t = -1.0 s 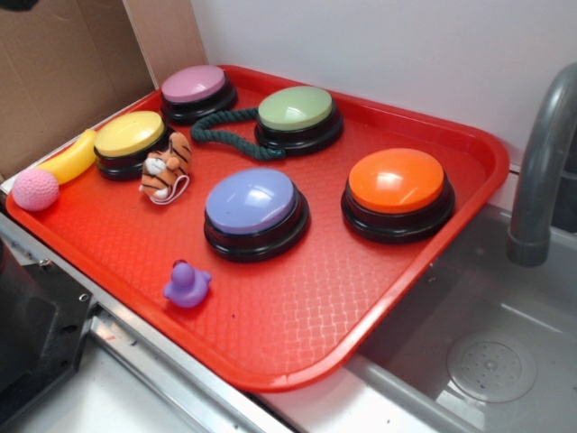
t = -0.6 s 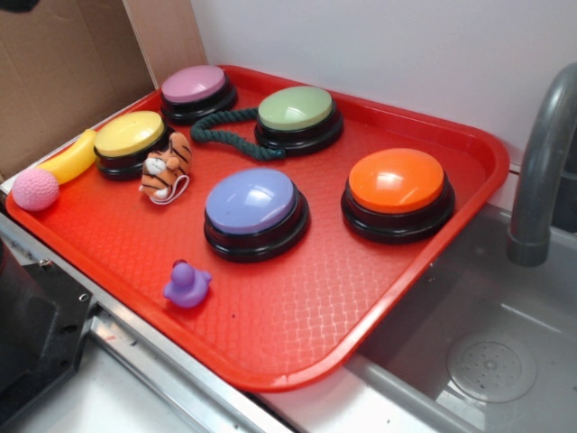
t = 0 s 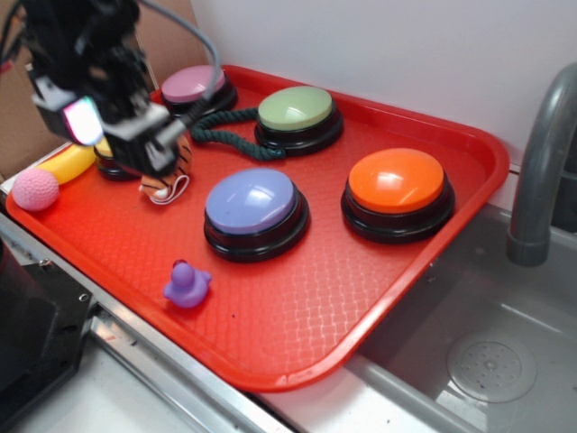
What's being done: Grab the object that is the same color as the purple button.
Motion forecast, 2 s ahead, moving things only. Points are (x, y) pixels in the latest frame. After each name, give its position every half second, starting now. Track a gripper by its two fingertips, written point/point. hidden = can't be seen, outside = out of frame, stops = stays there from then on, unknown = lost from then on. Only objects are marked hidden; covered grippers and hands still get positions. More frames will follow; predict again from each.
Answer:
purple rubber duck: (188, 285) (188, 285) (189, 285) (183, 253) (168, 156)
robot's right gripper: (100, 140)/(158, 161) (160, 261)/(225, 285) (177, 295)/(235, 317) (175, 290)/(217, 309) (169, 174)/(206, 193)

